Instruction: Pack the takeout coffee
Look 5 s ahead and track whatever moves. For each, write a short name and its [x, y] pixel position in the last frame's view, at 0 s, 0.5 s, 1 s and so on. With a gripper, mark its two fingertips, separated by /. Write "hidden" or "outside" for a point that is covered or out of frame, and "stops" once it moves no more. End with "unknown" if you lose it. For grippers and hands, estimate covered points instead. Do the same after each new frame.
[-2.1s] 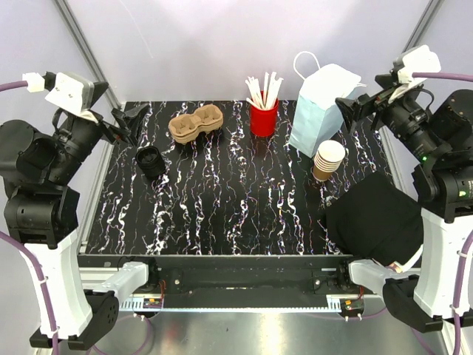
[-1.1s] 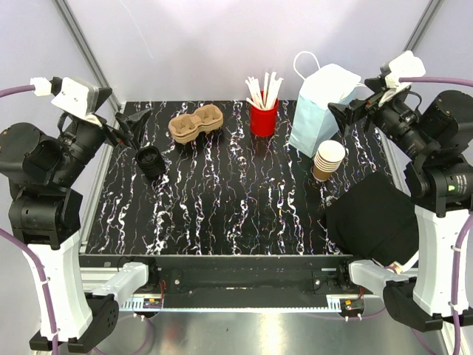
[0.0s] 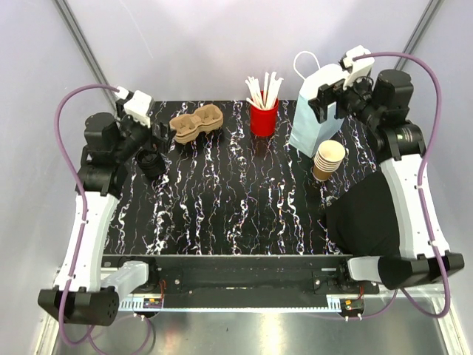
brown pulp cup carrier: [196, 121] [196, 121] [196, 121] [196, 121] [196, 121] [196, 121] [196, 121] [195, 120] [192, 119] [191, 117] [189, 114]
robot's left gripper: [148, 117]/[175, 129] [160, 104]/[183, 116] [177, 108]/[194, 123] [184, 121]/[196, 133] [189, 131]/[198, 140] [191, 127]/[197, 132] [191, 128]/[196, 132] [192, 129]/[194, 130] [192, 128]/[193, 129] [190, 124]/[191, 125] [187, 117]/[188, 117]
robot's right gripper: [310, 101]/[338, 87] [302, 109]/[328, 94] [303, 133]/[325, 115] [301, 138]/[323, 119] [302, 142]/[323, 123] stops

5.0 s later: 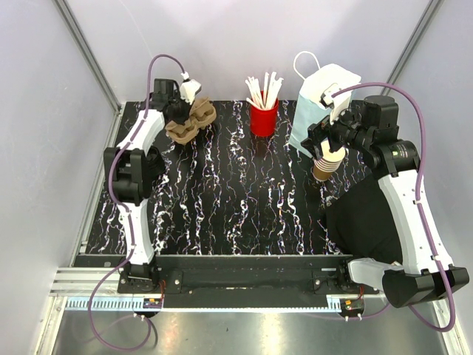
brown pulp cup carrier: [189, 114] [187, 109] [199, 112] [236, 144] [253, 171] [263, 183] [264, 187] stops
robot's left gripper: [187, 117]/[188, 118] [187, 111]/[187, 112] [197, 110]/[197, 111] [236, 151]/[236, 151] [250, 177]/[250, 177] [258, 187]/[261, 191] [251, 171]/[269, 190] [204, 138]/[227, 150] [179, 127]/[203, 138] [180, 140]/[203, 152] [176, 140]/[200, 151]
robot's right gripper: [302, 143]/[324, 124] [302, 143]/[324, 124] [304, 139]/[327, 121] [311, 133]/[337, 116] [316, 154]/[343, 135] [316, 168]/[341, 150] [312, 171]/[336, 155] [283, 179]/[301, 163] [265, 182]/[284, 172] [257, 189]/[275, 179] [256, 194]/[273, 183]

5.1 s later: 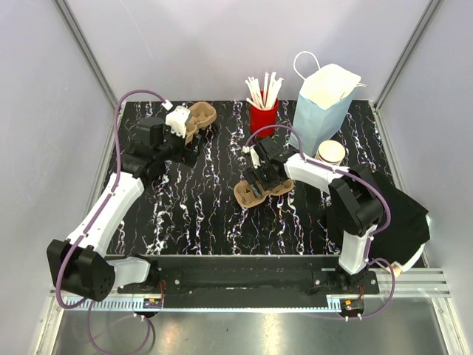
brown pulp cup carrier: [264, 187] [264, 187] [264, 187] [264, 187] [265, 185] [271, 148] [316, 109] [375, 85] [391, 78] [365, 53] [341, 64]
robot's left gripper: [176, 141]/[199, 152] [176, 142]/[200, 152] [176, 141]/[199, 151] [175, 141]/[199, 151] [175, 141]/[198, 151] [174, 137]/[197, 147] [197, 108]/[219, 126] [250, 93]/[257, 121] [279, 87]/[278, 112] [228, 101]/[240, 127] [178, 117]/[200, 137]
robot's right gripper: [256, 195]/[273, 185] [259, 194]/[273, 186] [258, 192]/[270, 185] [261, 194]/[271, 188] [262, 192]/[270, 187] [260, 153]/[269, 146] [298, 111]/[312, 105] [375, 92]/[392, 91] [381, 78]/[398, 77] [360, 55]/[374, 50] [335, 68]/[346, 59]

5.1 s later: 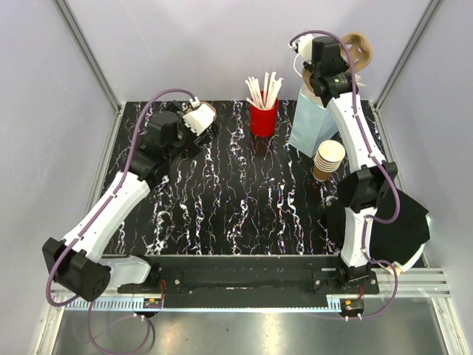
brown pulp cup carrier: [338, 65] [333, 76] [321, 90] [300, 108] [274, 118] [266, 124] [264, 129] [263, 134] [262, 140] [261, 145] [261, 151]
light blue paper bag: [322, 110] [320, 112] [313, 120] [295, 134] [272, 146] [265, 150] [264, 150] [264, 150] [263, 150] stops
robot's left gripper: [175, 118]/[198, 137] [167, 120]/[192, 138] [168, 123]/[192, 141] [165, 122]/[190, 140] [163, 124]/[189, 141] [164, 125]/[189, 142] [166, 125]/[191, 143] stops
robot's right gripper: [334, 70]/[344, 61] [331, 86]/[339, 76] [323, 97]/[331, 87] [300, 118]/[307, 108] [272, 124]/[280, 114] [266, 128]/[273, 118] [266, 133]/[273, 124] [264, 140]/[271, 131] [264, 143]/[270, 134] [262, 150]/[268, 141] [263, 156]/[269, 148]

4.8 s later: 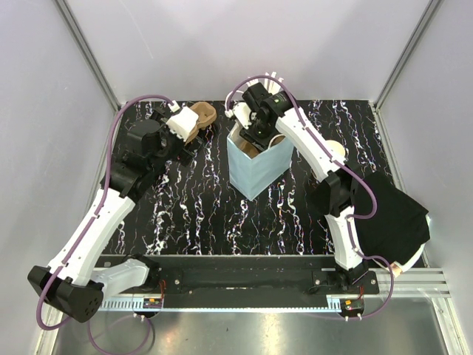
robot's left gripper: [168, 126]/[193, 144] [170, 127]/[195, 145] [170, 127]/[195, 145] [170, 127]/[195, 145] [170, 127]/[195, 145] [170, 127]/[195, 145] [170, 127]/[195, 145] [170, 127]/[195, 145] [172, 127]/[196, 145] [201, 121]/[222, 143] [235, 119]/[245, 149]
robot's right gripper: [263, 154]/[269, 145] [264, 158]/[270, 150] [262, 161]/[272, 147] [261, 163]/[274, 144] [262, 152]/[277, 132] [268, 143]/[283, 121] [270, 133]/[287, 110] [273, 122]/[293, 97] [277, 136]/[295, 108] [307, 142]/[329, 116] [326, 130]/[356, 116]

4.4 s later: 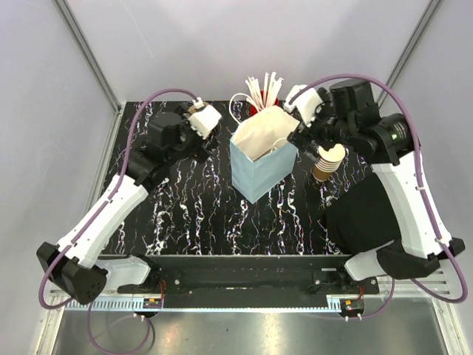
light blue paper bag: [265, 154] [265, 154] [265, 154] [265, 154] [265, 154] [266, 153] [277, 139] [289, 126] [302, 124] [315, 122] [321, 121]
robot's left gripper: [191, 122]/[213, 143] [229, 116]/[243, 144] [244, 146]/[241, 177] [250, 146]/[246, 175] [245, 141]/[244, 171] [213, 135]/[221, 165] [202, 141]/[214, 168] [203, 140]/[215, 166] [203, 139]/[215, 166] [203, 138]/[217, 164] [192, 130]/[209, 153]
robot's right gripper: [303, 147]/[322, 119] [326, 128]/[356, 113] [325, 131]/[355, 117] [320, 124]/[349, 110] [292, 111]/[312, 101] [284, 124]/[296, 117] [291, 117]/[291, 117] [319, 98]/[319, 98] [345, 97]/[365, 93] [349, 81]/[377, 76] [329, 111]/[351, 100]

